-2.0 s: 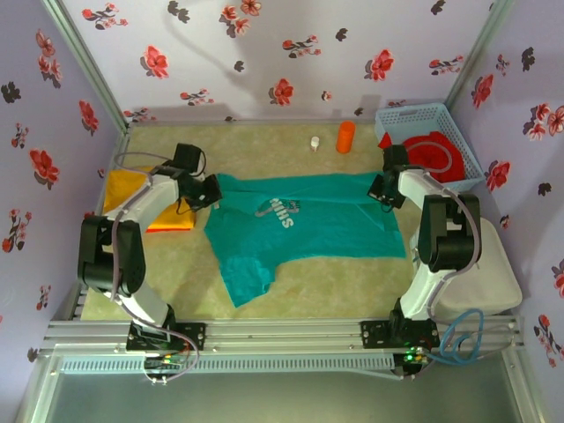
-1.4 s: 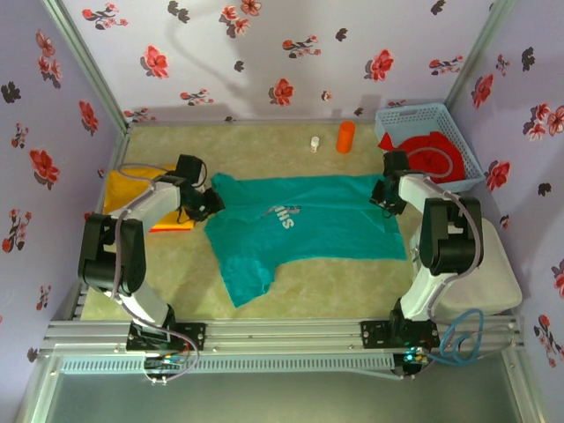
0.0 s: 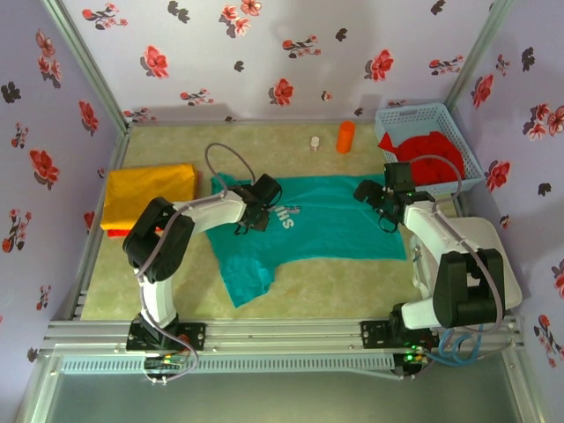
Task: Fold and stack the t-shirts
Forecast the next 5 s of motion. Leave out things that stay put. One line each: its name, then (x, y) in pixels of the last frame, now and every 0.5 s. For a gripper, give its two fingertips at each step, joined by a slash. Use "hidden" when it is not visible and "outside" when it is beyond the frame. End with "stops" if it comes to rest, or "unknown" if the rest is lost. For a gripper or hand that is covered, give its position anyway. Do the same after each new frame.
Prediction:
robot's left gripper: (249, 219)/(256, 221) (252, 218)/(252, 218) (253, 220)/(253, 220) (247, 223)/(260, 228) (209, 230)/(220, 228) (217, 222)/(223, 220) (220, 225)/(220, 225) (223, 225)/(223, 225) (211, 213)/(221, 208) (224, 188)/(232, 184) (227, 196)/(234, 192)
robot's right gripper: (362, 194)/(385, 209) (362, 199)/(384, 213) (360, 201)/(382, 216) (360, 201)/(381, 215) (359, 201)/(381, 215) (359, 201)/(380, 215) (359, 200)/(380, 214) (359, 200)/(380, 214) (363, 189)/(386, 202) (354, 174)/(376, 185) (353, 181)/(375, 190)

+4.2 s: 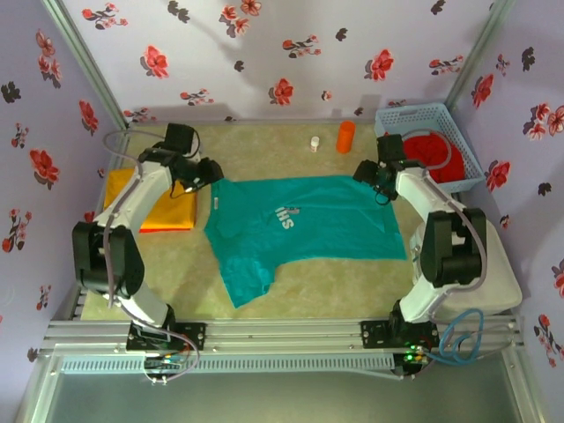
robot's left gripper: (210, 183)/(219, 178) (230, 196)/(238, 192) (224, 191)/(231, 187) (219, 186)/(228, 182) (211, 204)/(226, 199) (217, 274)/(230, 269) (219, 294)/(228, 289) (225, 295)/(233, 290) (229, 294)/(234, 291) (223, 292)/(223, 292) (213, 289)/(213, 289)
robot's right gripper: (362, 177)/(384, 189) (352, 179)/(374, 189) (354, 180)/(376, 188) (352, 171)/(378, 180) (359, 193)/(387, 205) (371, 222)/(395, 236) (376, 228)/(399, 242) (382, 241)/(402, 254) (384, 246)/(398, 256) stops

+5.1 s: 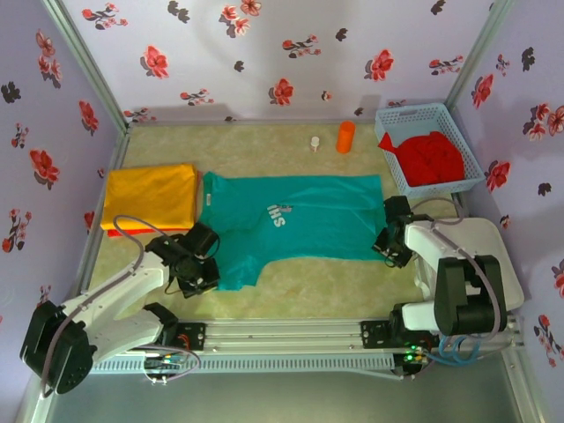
teal t-shirt: (285, 224) (286, 223) (288, 217) (291, 211) (293, 207) stops
robot's left gripper: (212, 287)/(212, 287) (212, 279)/(212, 279) (213, 239)/(213, 239) (212, 211)/(212, 211) (217, 192)/(217, 192) (216, 186)/(216, 185) (215, 185)/(216, 185) (216, 188)/(216, 188) (208, 191)/(221, 186) (217, 218)/(232, 212) (226, 217)/(240, 210)
robot's right gripper: (381, 251)/(393, 260) (385, 255)/(388, 257) (381, 240)/(381, 240) (380, 219)/(380, 219) (379, 215)/(379, 215) (380, 210)/(381, 211) (371, 194)/(390, 210) (362, 194)/(384, 210) (360, 201)/(382, 216) (353, 199)/(373, 216) (356, 184)/(374, 201)

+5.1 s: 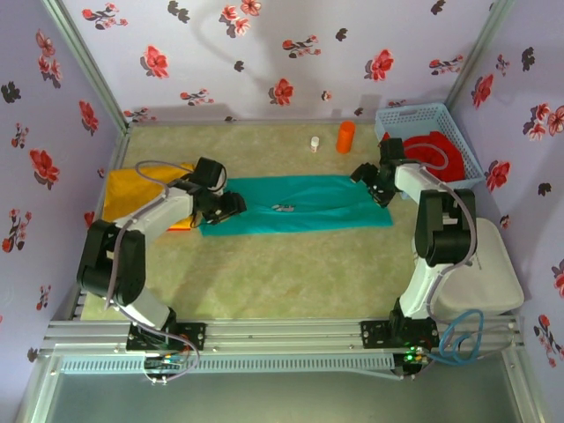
teal t-shirt: (294, 204) (294, 204) (294, 204) (294, 204) (294, 204) (295, 204) (294, 205) (290, 208) (284, 214) (277, 220) (273, 224)
robot's left gripper: (229, 216)/(242, 210) (238, 217)/(247, 212) (248, 197)/(248, 197) (248, 190)/(257, 189) (231, 186)/(247, 185) (236, 216)/(249, 213) (235, 208)/(246, 206) (237, 185)/(248, 184) (240, 176)/(251, 175) (232, 180)/(244, 178) (235, 210)/(247, 207)
robot's right gripper: (356, 182)/(374, 199) (358, 181)/(375, 198) (359, 181)/(377, 198) (360, 183)/(378, 199) (352, 177)/(371, 190) (349, 184)/(366, 192) (349, 198)/(367, 203) (317, 238)/(336, 244) (264, 254)/(285, 263) (284, 214)/(310, 219) (302, 231)/(323, 231)

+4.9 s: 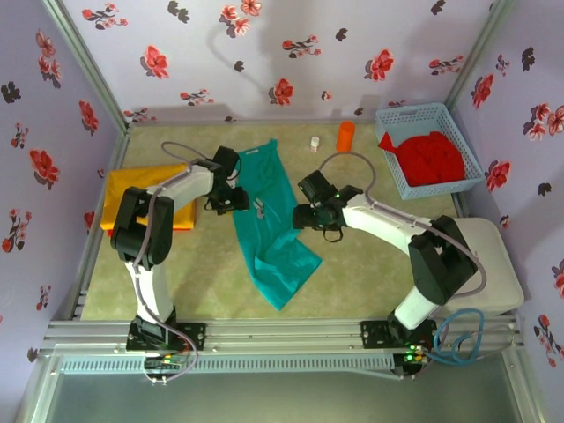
teal t-shirt: (272, 225) (275, 222) (273, 210) stops
robot's left gripper: (232, 212)/(244, 209) (244, 197)/(255, 194) (247, 179)/(257, 178) (232, 210)/(246, 208) (238, 264)/(252, 261) (246, 276)/(258, 273) (249, 280)/(253, 279) (248, 280)/(252, 279) (245, 281)/(257, 278) (251, 280)/(252, 280) (250, 286)/(250, 286)
robot's right gripper: (299, 222)/(322, 223) (307, 250)/(323, 251) (303, 253)/(314, 257) (302, 265)/(317, 269) (303, 268)/(307, 270) (307, 272)/(307, 272) stops

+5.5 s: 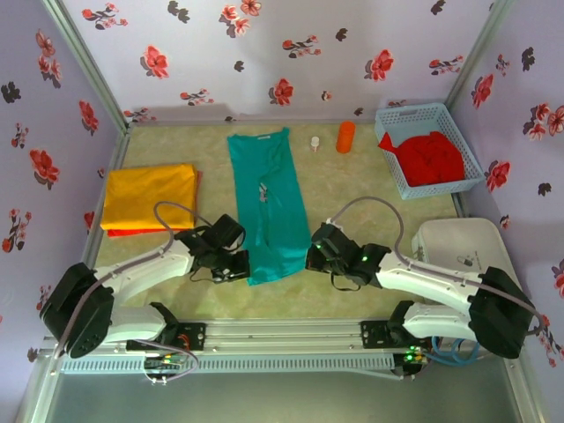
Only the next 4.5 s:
teal t-shirt: (270, 207) (268, 191) (268, 185) (268, 182) stops
robot's left gripper: (247, 275)/(247, 275) (242, 239)/(242, 239) (240, 203)/(240, 203) (237, 194)/(237, 194) (236, 189)/(240, 187) (221, 182)/(232, 178) (229, 225)/(239, 220) (243, 229)/(252, 224) stops
robot's right gripper: (311, 256)/(311, 256) (310, 225)/(310, 225) (301, 194)/(301, 194) (297, 179)/(297, 179) (293, 175)/(297, 177) (290, 175)/(310, 184) (305, 209)/(322, 216) (300, 212)/(317, 216) (302, 210)/(318, 213) (299, 214)/(312, 215)

